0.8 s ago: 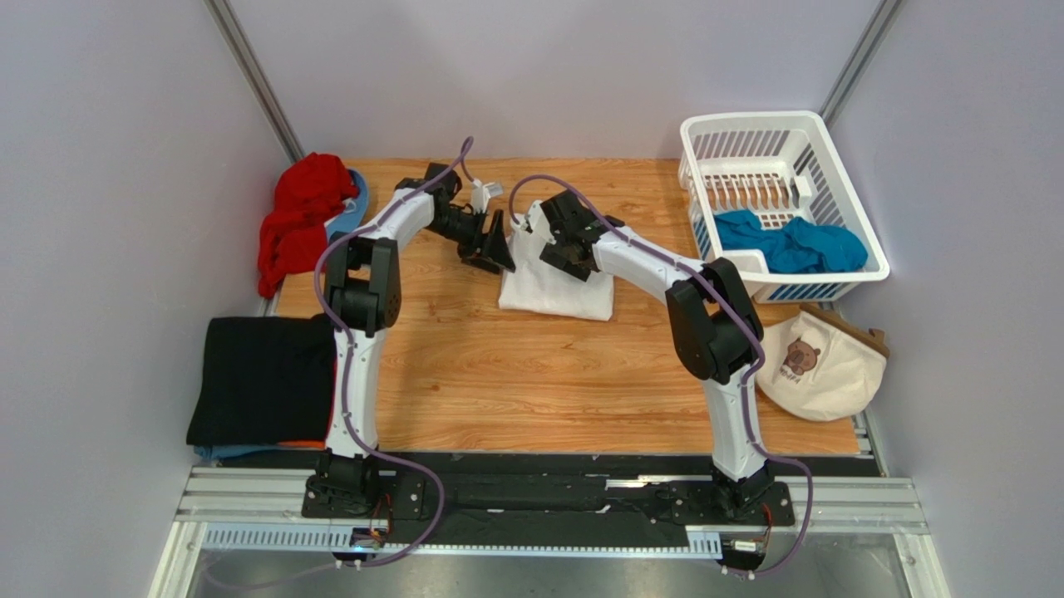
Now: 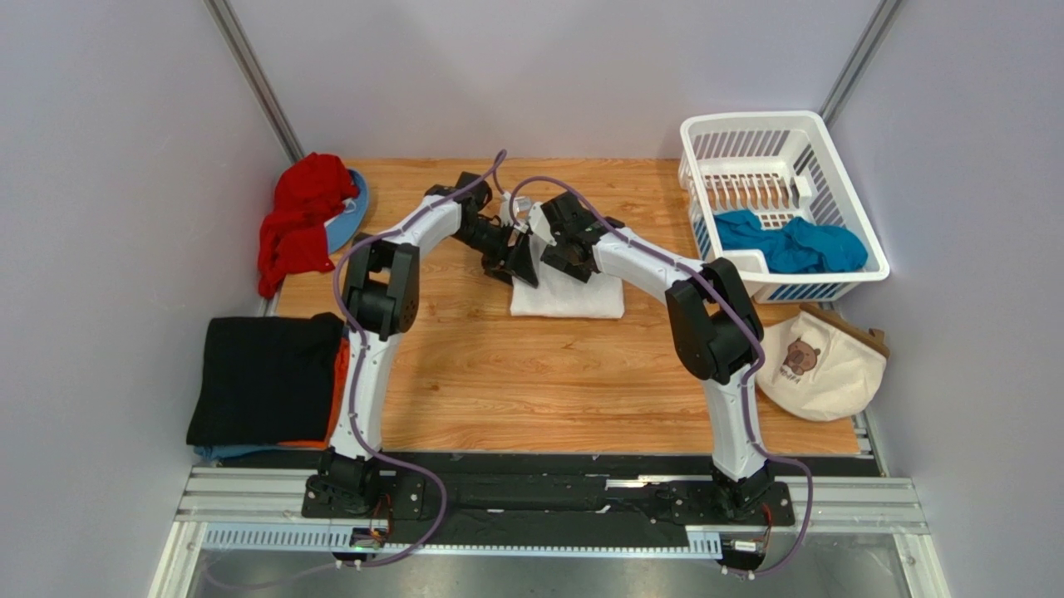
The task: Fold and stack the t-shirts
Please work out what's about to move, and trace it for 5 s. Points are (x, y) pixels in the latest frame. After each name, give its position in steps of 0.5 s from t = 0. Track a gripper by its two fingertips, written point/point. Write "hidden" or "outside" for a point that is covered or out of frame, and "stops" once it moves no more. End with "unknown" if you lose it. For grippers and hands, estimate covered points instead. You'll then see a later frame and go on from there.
white folded t-shirt: (567, 277) (572, 282) (559, 281) (470, 272) (392, 315) (324, 349) (291, 371) (261, 378) stops
robot's left gripper: (524, 287)/(539, 286) (538, 294)/(538, 294) (521, 295)/(521, 295) (443, 275)/(443, 275) (360, 317)/(360, 317) (286, 364)/(286, 364) (233, 393)/(233, 393) (199, 404)/(199, 404) (189, 387)/(222, 395) (237, 305)/(279, 326) (361, 258)/(390, 271)
robot's right gripper: (589, 265)/(605, 234) (590, 273)/(606, 242) (606, 269)/(624, 237) (624, 264)/(644, 231) (630, 281)/(649, 248) (630, 289)/(649, 256) (628, 293)/(647, 260) (626, 295)/(644, 262) (618, 303)/(635, 269) (615, 299)/(634, 267) (631, 255)/(665, 234)

